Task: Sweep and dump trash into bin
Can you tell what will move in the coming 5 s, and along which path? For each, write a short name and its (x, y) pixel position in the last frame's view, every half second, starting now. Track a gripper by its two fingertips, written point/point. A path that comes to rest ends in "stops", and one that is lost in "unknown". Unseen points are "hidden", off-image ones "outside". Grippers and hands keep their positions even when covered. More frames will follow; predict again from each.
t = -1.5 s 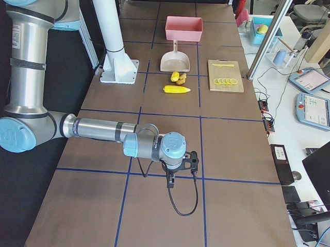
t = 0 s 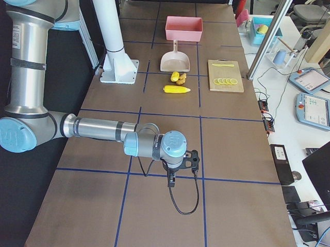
beige hand brush: hidden hidden hidden (164, 138) (164, 138) (164, 138) (164, 138) (164, 138) (164, 138) (165, 136) (165, 131)
robot's left gripper: outside outside outside/(193, 3) (198, 4)/(193, 8) (198, 8)/(192, 12) (196, 11)/(190, 15) stops
robot's right gripper: (171, 162)/(171, 181) (178, 158)/(178, 177) (185, 151)/(183, 169) (185, 135)/(184, 152) (174, 127)/(172, 142) (164, 125)/(162, 139) (158, 126)/(156, 139) (156, 128)/(153, 140) (155, 130)/(152, 141) (153, 134)/(152, 138) (154, 126)/(153, 130)

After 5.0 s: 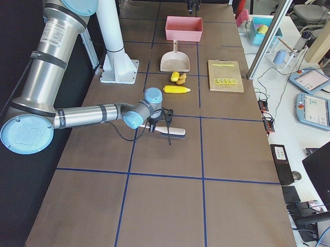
beige hand brush: (165, 131) (168, 124) (170, 118) (172, 112) (173, 108) (174, 103) (173, 100) (172, 98) (171, 96) (170, 93) (169, 92)
robot's left gripper: (197, 12)/(191, 15) (196, 16)/(188, 18) (188, 28)/(178, 28) (183, 41)/(173, 40) (183, 45)/(173, 44) (181, 49)/(170, 47) (178, 52)/(169, 50) (178, 52)/(174, 52) stops
robot's right gripper: (154, 126)/(153, 129) (156, 122)/(155, 126) (159, 117)/(158, 120) (160, 109)/(160, 113) (163, 100)/(162, 103) (163, 98)/(162, 101) (162, 98)/(162, 101) (161, 97)/(161, 100) (161, 93)/(160, 96) (158, 89)/(158, 92) (156, 90)/(155, 92)

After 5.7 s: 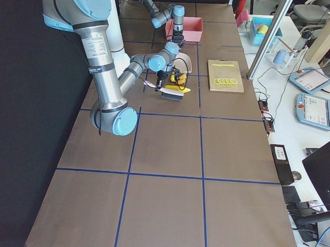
beige hand brush: (167, 92) (168, 88) (169, 83) (170, 77) (171, 71) (172, 65) (173, 61) (177, 58) (180, 56) (183, 55) (184, 57)
yellow corn cob: (177, 89) (177, 87) (177, 84) (176, 79) (176, 74) (175, 69) (175, 67) (175, 66) (174, 66) stops
yellow potato: (175, 77) (175, 77) (174, 75) (173, 70) (171, 65) (170, 61) (169, 61) (169, 60) (168, 60) stops
brown ginger root: (181, 79) (182, 79) (182, 77) (182, 72) (182, 66) (181, 61) (181, 59) (180, 59) (179, 60) stops
robot's right gripper: (156, 89)/(156, 91) (157, 85)/(157, 88) (159, 83)/(159, 85) (160, 77)/(160, 79) (160, 68)/(160, 70) (162, 63)/(162, 65) (163, 57)/(163, 60) (165, 55)/(165, 57) (170, 52)/(169, 54) (172, 51)/(172, 54) (174, 53)/(174, 55)

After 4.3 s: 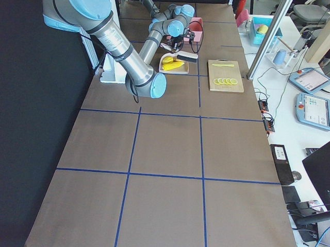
beige hand brush: (182, 55) (184, 57) (185, 60) (185, 66) (185, 69) (186, 73) (186, 79) (186, 81) (185, 87) (183, 95) (180, 102)
beige dustpan: (174, 62) (175, 60) (176, 57) (182, 48) (183, 37) (182, 27) (179, 18) (179, 12) (183, 7) (187, 2) (187, 3)
yellow corn cob: (173, 66) (173, 64) (176, 61) (183, 53) hidden hidden (178, 24) (179, 17) (183, 10) (187, 3) (187, 5)
yellow potato: (168, 60) (168, 58) (169, 56) (173, 51) hidden hidden (170, 17) (171, 12) hidden hidden hidden
brown ginger root: (177, 60) (178, 58) (180, 55) (185, 48) hidden hidden (184, 17) (184, 13) hidden hidden hidden
robot's left gripper: (175, 53)/(172, 53) (176, 52)/(172, 52) (176, 50)/(172, 50) (180, 44)/(177, 43) (180, 32)/(177, 32) (176, 20)/(172, 20) (176, 10)/(172, 10) (175, 5)/(172, 5) outside outside outside
robot's right gripper: (172, 51)/(171, 53) (174, 53)/(173, 55) (175, 55)/(174, 57) (174, 63)/(173, 65) (174, 66)/(174, 68) (175, 68)/(174, 70) (174, 76)/(173, 78) (173, 80)/(173, 82) (174, 81)/(173, 84) (172, 91)/(172, 94) (166, 106)/(167, 109)

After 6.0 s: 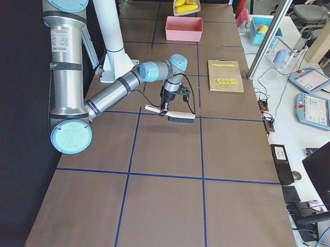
beige hand brush: (174, 115) (173, 115) (172, 114) (172, 116) (172, 127) (169, 132) (167, 134) stops
beige dustpan: (187, 5) (186, 5) (185, 5) (184, 5) (184, 6) (183, 6) (182, 7) (185, 7) (188, 9) (186, 16) (181, 27)
brown ginger root: (190, 2) (187, 12) (184, 22) (181, 30) (181, 30) (181, 30) (181, 30) (181, 30) (181, 30) hidden hidden
robot's left gripper: outside outside outside outside outside outside outside outside outside (185, 6)/(181, 6) (181, 18)/(177, 17)
robot's right gripper: (161, 113)/(161, 116) (159, 114)/(159, 117) (158, 113)/(158, 116) (159, 111)/(159, 115) (160, 122)/(160, 126) (157, 130)/(157, 133) (155, 132)/(155, 135) (154, 132)/(154, 136) (155, 128)/(154, 138) (159, 123)/(157, 135) (165, 123)/(163, 135)

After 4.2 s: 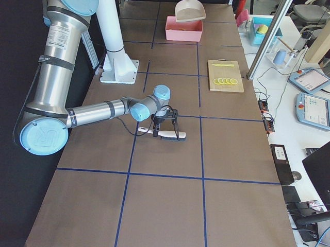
beige dustpan: (190, 9) (184, 20) (179, 31) (176, 40) (176, 47) (176, 54) (176, 58) stops
robot's left gripper: outside (184, 11)/(180, 11) (179, 23)/(175, 23) (178, 34)/(174, 34) (179, 44)/(175, 44) (179, 48)/(176, 48) (180, 49)/(175, 48) (182, 47)/(172, 46) (183, 36)/(173, 36) (191, 20)/(183, 23) (194, 4)/(191, 9)
robot's right gripper: (156, 125)/(154, 137) (162, 123)/(160, 135) (166, 122)/(164, 135) (168, 121)/(165, 134) (169, 121)/(166, 133) (169, 120)/(166, 133) (169, 120)/(166, 133) (169, 120)/(166, 133) (170, 120)/(167, 133) (174, 118)/(171, 131) (184, 109)/(182, 122)

